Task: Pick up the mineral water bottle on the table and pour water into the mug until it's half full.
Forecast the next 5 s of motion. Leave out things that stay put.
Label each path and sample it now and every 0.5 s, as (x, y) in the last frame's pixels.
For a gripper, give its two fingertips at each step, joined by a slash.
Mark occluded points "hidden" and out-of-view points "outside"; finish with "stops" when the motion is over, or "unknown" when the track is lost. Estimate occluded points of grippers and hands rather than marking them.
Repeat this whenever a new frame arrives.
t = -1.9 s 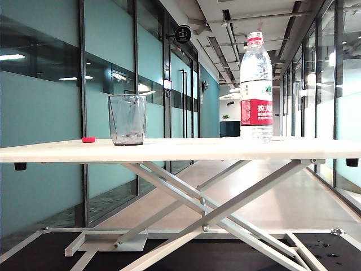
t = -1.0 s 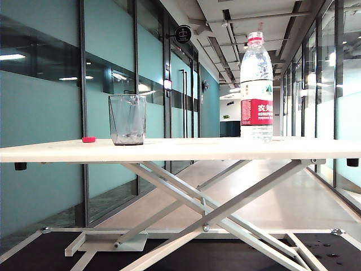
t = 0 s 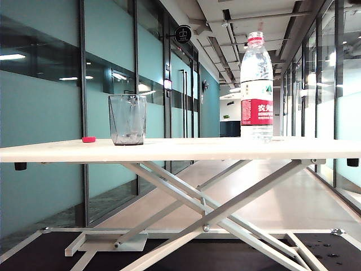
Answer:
clear water bottle with red label: (256, 88) (256, 88) (256, 88) (256, 88) (256, 89) (256, 89) (256, 89) (256, 89) (233, 84) (201, 78) (189, 81)
robot's right gripper: outside (304, 19)/(338, 27) (262, 80)/(289, 85) (248, 102)/(271, 107) (242, 103)/(265, 107) (236, 103)/(258, 108) (238, 103)/(258, 107) (242, 103)/(252, 106) (216, 98)/(226, 100) (195, 95)/(206, 92) (191, 98)/(200, 90)

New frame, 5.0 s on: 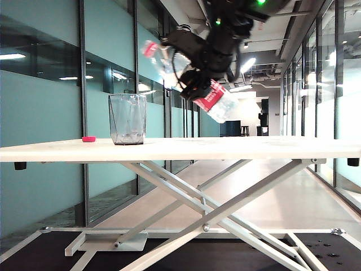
clear water bottle with red label: (188, 81) (186, 92) (186, 98) (188, 92) (186, 88) (189, 85) (189, 80) (190, 77) (190, 77) (191, 77) (187, 83)
robot's right gripper: (191, 98)/(199, 89) (192, 115)/(198, 104) (195, 113)/(198, 101) (199, 104)/(201, 91) (197, 99)/(198, 86) (200, 96)/(199, 83) (201, 88)/(200, 75) (201, 87)/(200, 74) (201, 87)/(201, 74) (202, 87)/(202, 74) (194, 101)/(199, 89)

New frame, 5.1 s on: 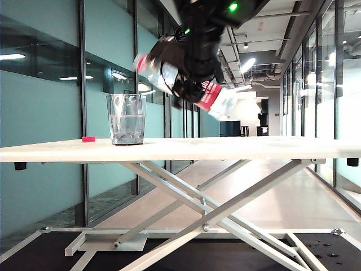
clear water bottle with red label: (186, 84) (194, 80) (201, 87) (199, 90) stops
robot's right gripper: (192, 102)/(199, 91) (183, 96)/(195, 96) (188, 103)/(199, 105) (177, 107)/(204, 110) (181, 99)/(206, 104) (206, 66)/(234, 76) (294, 20)/(295, 21) outside outside outside outside

